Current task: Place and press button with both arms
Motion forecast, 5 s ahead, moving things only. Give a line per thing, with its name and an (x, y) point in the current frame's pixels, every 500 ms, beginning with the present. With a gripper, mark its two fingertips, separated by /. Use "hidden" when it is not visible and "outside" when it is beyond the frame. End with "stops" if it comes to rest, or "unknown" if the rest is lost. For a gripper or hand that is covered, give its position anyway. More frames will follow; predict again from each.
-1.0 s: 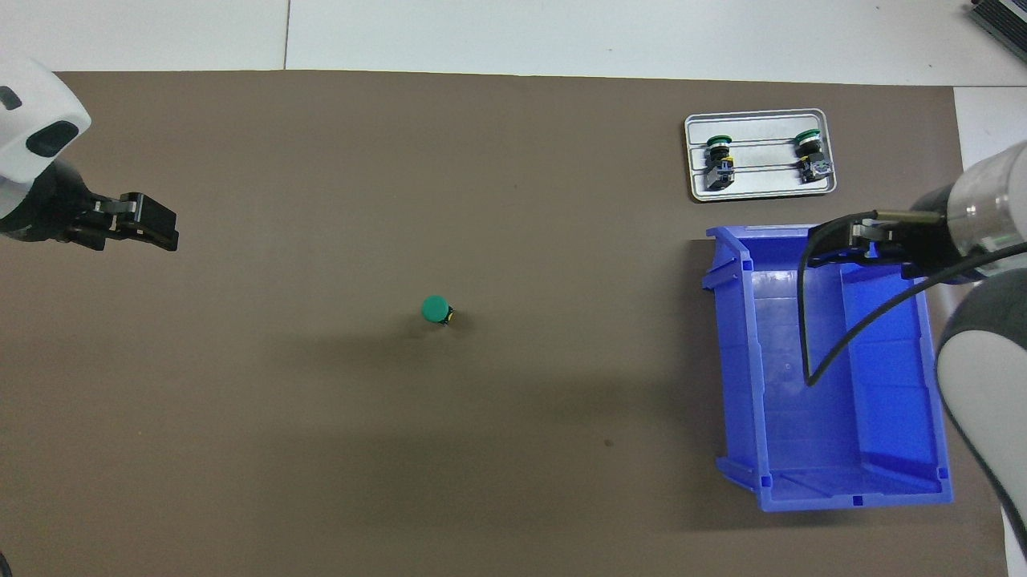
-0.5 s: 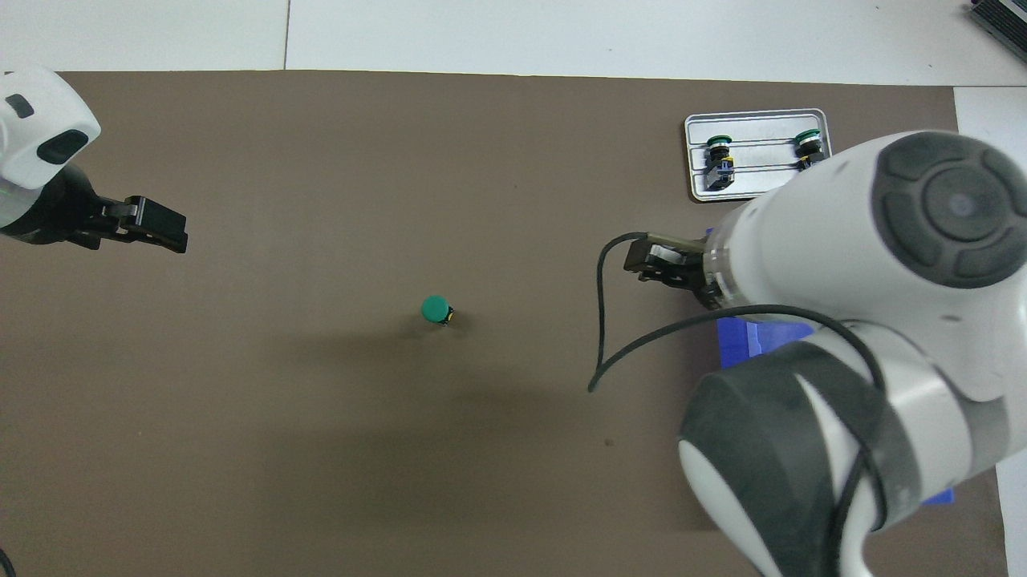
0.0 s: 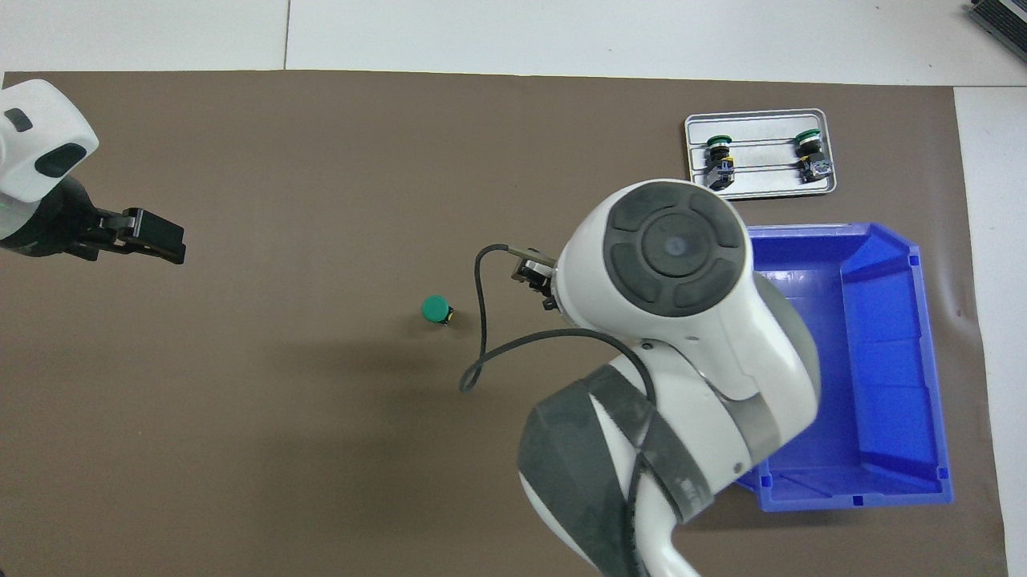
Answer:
green push button: (438, 309) (438, 309) hidden hidden hidden hidden hidden hidden (544, 252) (690, 214) (792, 201)
robot's right gripper: (587, 315)/(522, 281) (510, 292)/(454, 257) (467, 308)/(417, 278) (458, 303)/(413, 275) (464, 313)/(422, 288) (458, 313)/(424, 293) (444, 311)/(426, 300) (475, 273)/(457, 260) (591, 244)/(570, 231) (712, 212)/(688, 203) (805, 197)/(780, 193)

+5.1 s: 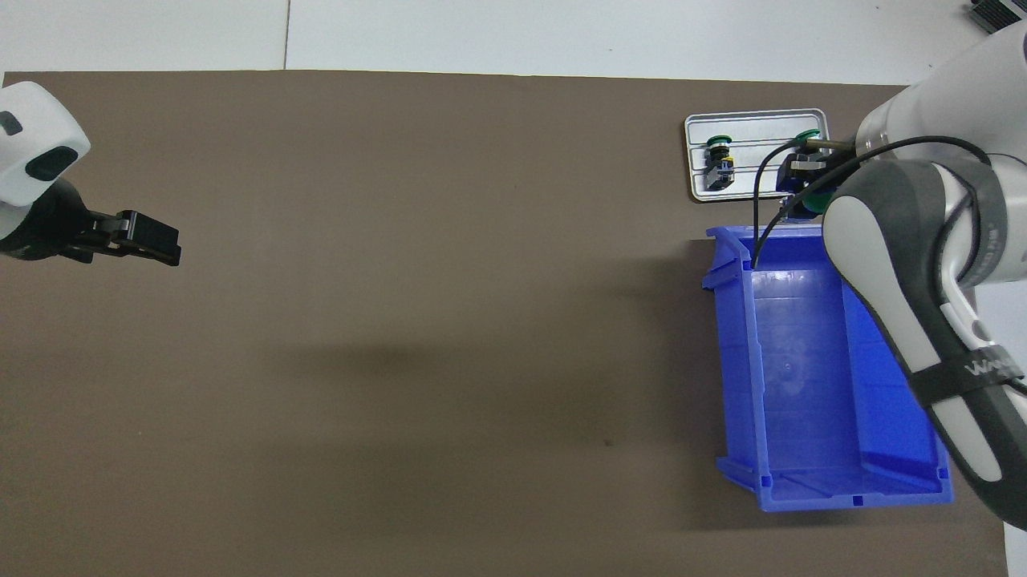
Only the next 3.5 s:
green push button: (810, 200) (820, 229) (809, 256) (800, 269) stops
robot's right gripper: (819, 198)/(794, 195) (834, 232)/(810, 231) (816, 252)/(794, 251) (801, 262)/(780, 262) (826, 255)/(774, 253) (862, 246)/(800, 237) (892, 243)/(819, 231) (939, 235)/(855, 223)

